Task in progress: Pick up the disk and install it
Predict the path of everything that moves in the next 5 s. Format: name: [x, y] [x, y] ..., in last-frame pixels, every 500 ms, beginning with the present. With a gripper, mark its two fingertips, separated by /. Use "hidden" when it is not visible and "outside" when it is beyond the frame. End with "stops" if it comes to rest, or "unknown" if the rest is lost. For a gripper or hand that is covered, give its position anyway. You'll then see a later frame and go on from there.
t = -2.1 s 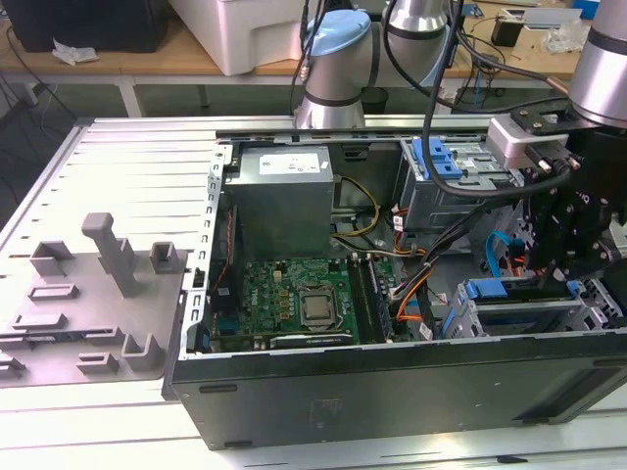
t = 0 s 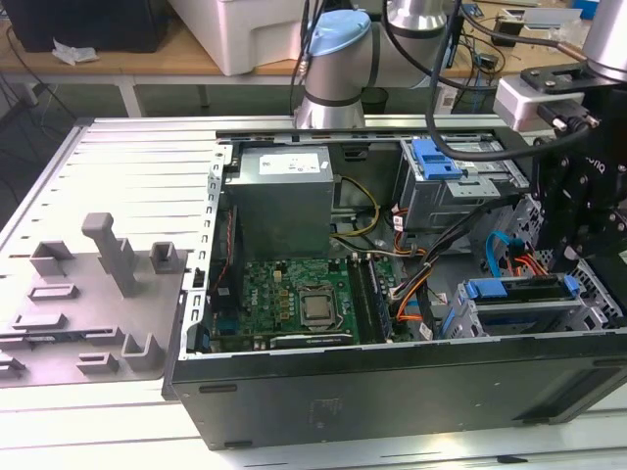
gripper: [547, 247]/[562, 267] [546, 243]/[561, 263] [546, 243]/[561, 262] [546, 243]/[561, 262] [546, 242]/[561, 262] [541, 237]/[556, 256] [529, 232]/[542, 251] [520, 230]/[532, 248] [516, 232]/[528, 250] stops

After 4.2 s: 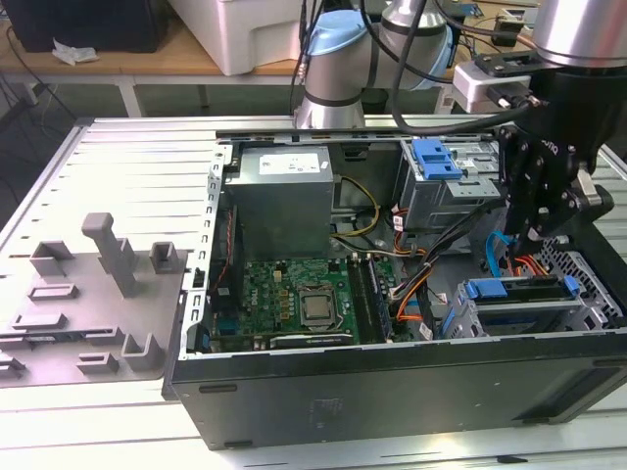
gripper: [514, 233]/[527, 250] [513, 234]/[525, 252] [514, 238]/[523, 250] [515, 241]/[520, 249] [514, 242]/[520, 249] [515, 244]/[518, 248] [515, 244]/[518, 248] [517, 244]/[520, 248] [517, 243]/[519, 247] [517, 243]/[520, 248] [523, 248]/[526, 252]

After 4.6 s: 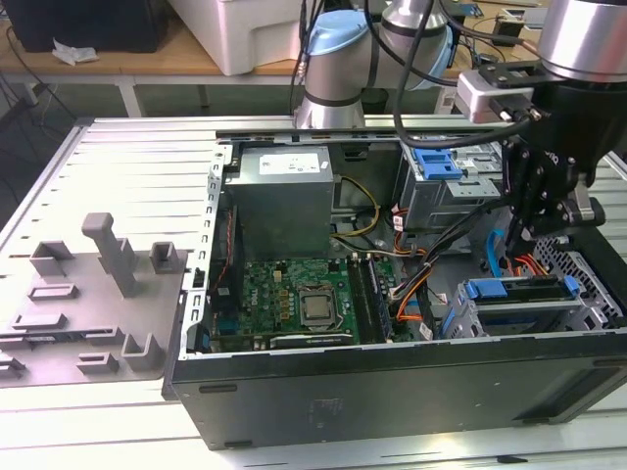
gripper: [518, 244]/[520, 248] [524, 249]/[527, 254] [529, 255]/[532, 259] [530, 257]/[533, 262] [531, 257]/[533, 262] [529, 260]/[531, 265] [529, 261]/[532, 266] stops

